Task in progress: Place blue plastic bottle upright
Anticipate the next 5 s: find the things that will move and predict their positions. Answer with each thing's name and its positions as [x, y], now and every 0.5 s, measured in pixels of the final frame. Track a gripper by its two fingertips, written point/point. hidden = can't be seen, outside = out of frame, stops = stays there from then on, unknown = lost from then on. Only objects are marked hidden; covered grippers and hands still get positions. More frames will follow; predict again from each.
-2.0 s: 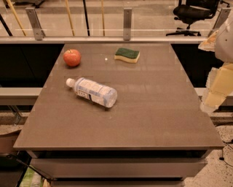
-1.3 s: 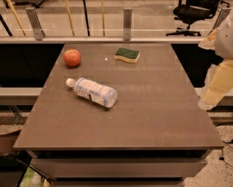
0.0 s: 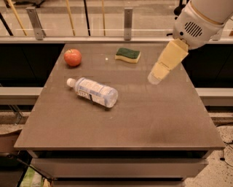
robot gripper: [153, 81]/[175, 40] [136, 78]/[164, 43] [123, 78]/[154, 44] [113, 79]/[144, 44] [103, 80]/[134, 45] [97, 85]/[126, 51] [91, 89]/[118, 58] [87, 95]/[115, 63] [84, 100]/[113, 67] [82, 105]/[110, 70] [85, 104]/[105, 78]

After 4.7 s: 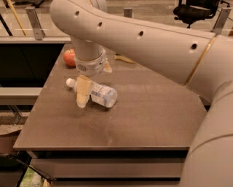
clear blue plastic bottle: [94, 92] [94, 92] [93, 92] [93, 92] [93, 92] [98, 82] [103, 73] [107, 64] [106, 57] [104, 52] [100, 53]
robot gripper: [81, 106]/[110, 71] [87, 103]/[103, 82] [89, 102]/[101, 85] [89, 102]/[100, 85] [89, 101]/[100, 85] [93, 92]/[104, 77] [98, 83]/[108, 70] [100, 75]/[110, 62] [99, 68]/[109, 54] [97, 63]/[106, 49] [93, 65]/[103, 50]

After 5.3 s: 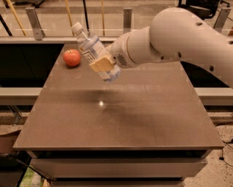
clear blue plastic bottle: [97, 54] [92, 57] [90, 61] [90, 63] [93, 64] [96, 64] [98, 67] stops
robot gripper: [91, 67]/[101, 51] [86, 71]/[97, 55] [83, 75]/[94, 58] [83, 77]/[94, 61] [86, 77]/[97, 62] [88, 76]/[100, 62] [90, 78]/[102, 65] [91, 79]/[102, 67] [90, 80]/[102, 67] [90, 80]/[102, 67] [89, 85]/[108, 64]

